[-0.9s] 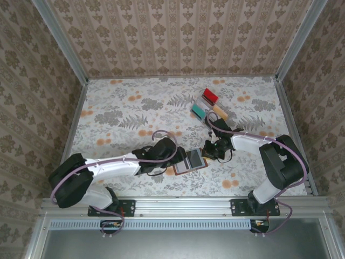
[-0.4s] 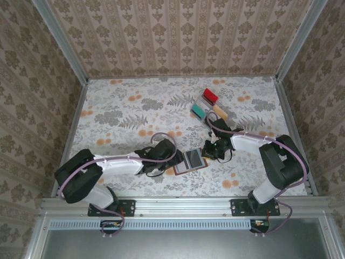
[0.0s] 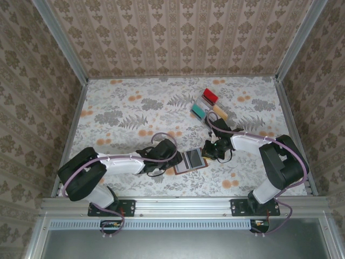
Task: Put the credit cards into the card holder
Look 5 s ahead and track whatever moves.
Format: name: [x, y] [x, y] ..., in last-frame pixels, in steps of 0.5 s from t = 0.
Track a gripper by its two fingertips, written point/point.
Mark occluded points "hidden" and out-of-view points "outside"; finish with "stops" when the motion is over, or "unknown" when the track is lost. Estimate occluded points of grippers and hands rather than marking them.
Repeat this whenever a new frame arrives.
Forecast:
brown leather card holder: [189, 161] [195, 159] stops
robot's left gripper: [172, 162]/[179, 158] [182, 154]/[189, 151] [192, 153]/[199, 150] [195, 154]/[199, 152] [192, 152]/[199, 149] [185, 157]/[192, 155] [187, 159]/[192, 157] stops
robot's right gripper: [203, 157]/[204, 157] [203, 157]/[204, 157] [207, 154]/[209, 155] [205, 152]/[205, 152] [205, 158]/[205, 158] [201, 159]/[201, 159] [202, 159]/[203, 159] [212, 148]/[217, 149] [211, 154]/[215, 155] [212, 155]/[214, 155] [210, 156]/[210, 156]

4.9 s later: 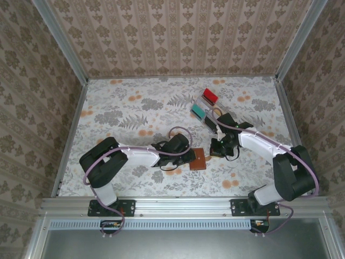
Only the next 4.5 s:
robot's left gripper: [189, 159]/[193, 157] [189, 159]/[193, 157] [189, 159]/[194, 157] [189, 159]/[193, 157] [189, 159]/[193, 157] [189, 159]/[193, 157] [190, 159]/[193, 158] [188, 159]/[192, 157] [176, 156]/[183, 154] [120, 132]/[140, 126]
robot's right gripper: [212, 156]/[212, 156] [204, 156]/[204, 156] [200, 159]/[200, 159] [198, 158]/[198, 158] [198, 159]/[198, 159] [197, 158]/[197, 158] [202, 155]/[204, 156] [201, 157]/[202, 158] [210, 143]/[217, 146] [239, 128]/[259, 131]

